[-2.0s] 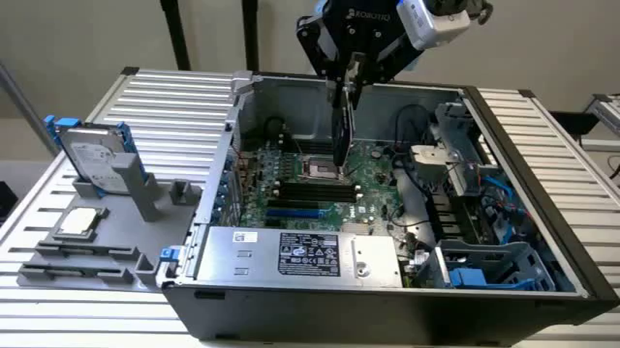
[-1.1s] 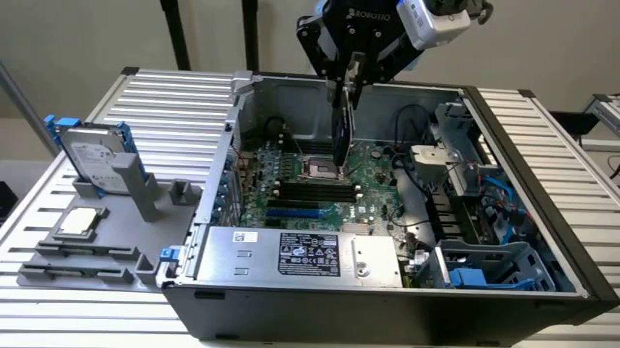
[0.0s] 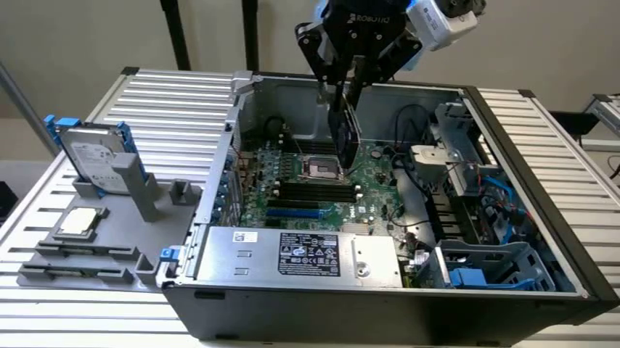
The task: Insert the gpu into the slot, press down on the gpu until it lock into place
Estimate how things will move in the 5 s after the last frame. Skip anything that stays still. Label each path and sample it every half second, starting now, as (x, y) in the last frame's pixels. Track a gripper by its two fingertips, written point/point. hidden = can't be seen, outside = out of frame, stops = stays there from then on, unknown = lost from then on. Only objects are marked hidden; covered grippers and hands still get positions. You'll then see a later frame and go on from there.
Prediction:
graphics card with black cooler: (341, 120) (340, 120) (338, 122) (336, 123) (334, 124) (333, 125) (331, 126) (330, 128) (329, 129) stops
gripper: (347, 106)/(335, 106) (346, 107)/(334, 108) (345, 109)/(334, 110) (344, 110)/(333, 112) (343, 111)/(332, 114) (342, 113)/(332, 116) (341, 114)/(332, 118) (340, 116)/(332, 121) (339, 118)/(332, 123) (338, 120)/(332, 126) (338, 122)/(332, 128)

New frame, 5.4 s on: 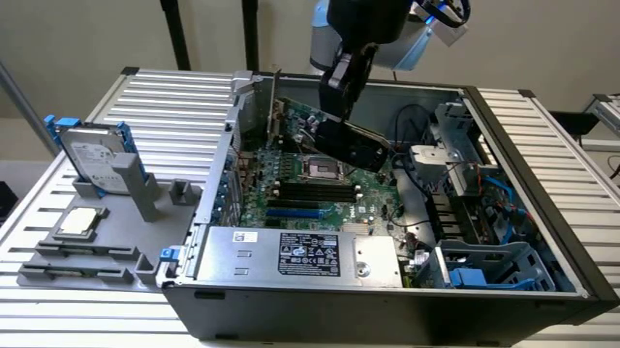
graphics card with black cooler: (326, 133) (325, 136) (325, 137) (325, 138) (323, 139) (318, 142) (314, 147) (309, 152) (305, 158) (301, 163) (299, 168)
gripper: (337, 125)/(333, 131) (337, 128)/(333, 135) (336, 130)/(334, 138) (335, 132)/(334, 139) (333, 132)/(332, 140) (327, 134)/(327, 142) (325, 138)/(324, 147) (319, 144)/(318, 153) (313, 150)/(312, 158) (310, 154)/(310, 162) (308, 157)/(308, 166)

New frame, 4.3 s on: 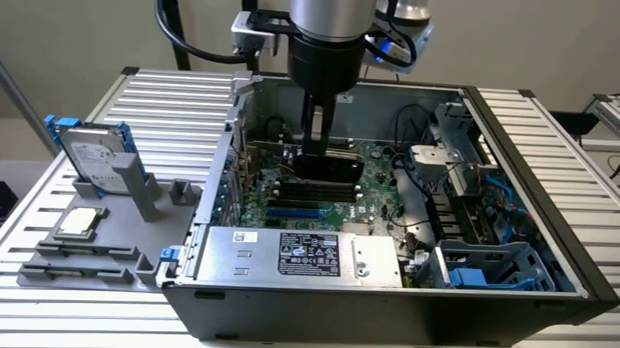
graphics card with black cooler: (302, 161) (300, 166) (298, 171) (296, 175) (295, 179) (294, 182) (293, 186) (291, 188) stops
gripper: (311, 152)/(311, 161) (309, 156)/(309, 164) (307, 160)/(307, 169) (306, 164)/(306, 173) (305, 168)/(305, 177) (304, 173)/(304, 181) (303, 177)/(303, 185) (302, 181)/(302, 189) stops

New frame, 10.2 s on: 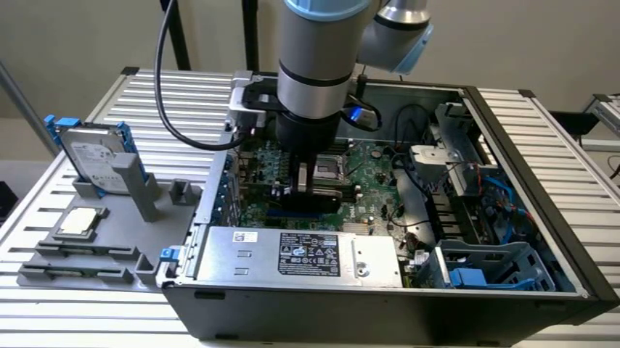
gripper: (296, 190)/(296, 198) (295, 190)/(295, 199) (295, 191)/(295, 199) (295, 192)/(295, 200) (295, 193)/(295, 201) (295, 194)/(295, 202) (295, 195)/(295, 203) (295, 194)/(295, 203) (295, 186)/(295, 198) (295, 180)/(295, 188) (295, 184)/(295, 184)

